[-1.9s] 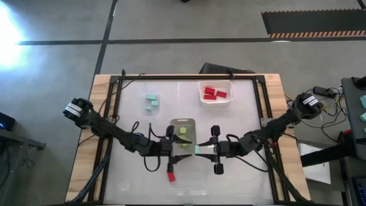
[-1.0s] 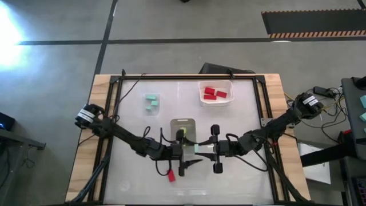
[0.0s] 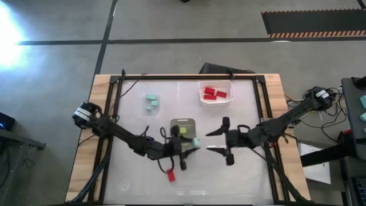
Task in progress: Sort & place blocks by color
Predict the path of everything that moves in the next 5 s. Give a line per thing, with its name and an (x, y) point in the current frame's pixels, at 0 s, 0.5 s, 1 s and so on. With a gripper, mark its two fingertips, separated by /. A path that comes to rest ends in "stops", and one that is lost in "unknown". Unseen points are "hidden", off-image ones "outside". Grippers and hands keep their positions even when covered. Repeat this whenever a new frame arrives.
teal block: (196, 142) hidden hidden hidden hidden hidden hidden hidden (143, 103) stops
robot's left gripper: (199, 142)/(200, 147) (166, 107)/(169, 110) (142, 101)/(146, 104) (140, 103)/(144, 105) (142, 104)/(145, 106) (140, 102)/(145, 106) (153, 105)/(157, 110) (164, 141)/(166, 149) (176, 171)/(175, 180) (174, 173)/(171, 180) (174, 174)/(169, 179)
robot's right gripper: (206, 148)/(206, 136) (214, 144)/(214, 134) stops

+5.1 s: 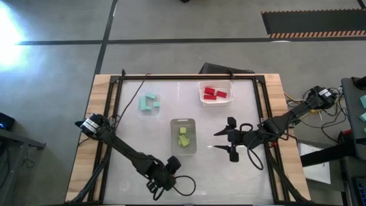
red block: hidden hidden hidden hidden (201, 161) (200, 158) (201, 154) (202, 153) (208, 138) hidden hidden
robot's left gripper: (173, 175)/(168, 180) (175, 173)/(169, 178) (173, 173)/(168, 177) (174, 172)/(169, 175) (193, 165)/(193, 166) (200, 155)/(200, 157) (202, 151)/(203, 153) (204, 150)/(204, 152) (200, 140)/(201, 148) (185, 129)/(188, 138) (182, 129)/(185, 138)
robot's right gripper: (215, 146)/(214, 136) (215, 146)/(214, 136) (215, 146)/(214, 136) (215, 146)/(214, 136) (213, 147)/(212, 137) (207, 155)/(205, 144) (203, 159)/(201, 148) (201, 156)/(201, 151) (204, 149)/(203, 147) (215, 101)/(216, 100) (216, 85)/(217, 84)

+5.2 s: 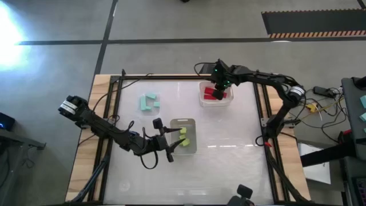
robot's left gripper: (182, 129)/(185, 138) (177, 130)/(179, 137) (159, 129)/(159, 129) (149, 125)/(149, 125) (145, 121)/(145, 121) (143, 118)/(143, 118) (144, 119)/(144, 119) (144, 120)/(144, 120) (145, 121)/(145, 121) stops
robot's right gripper: (216, 86)/(217, 85) (217, 88)/(218, 85) (214, 106)/(215, 102) (223, 117)/(223, 115) (233, 117)/(233, 115) (232, 118)/(232, 117) (230, 114)/(230, 113) stops

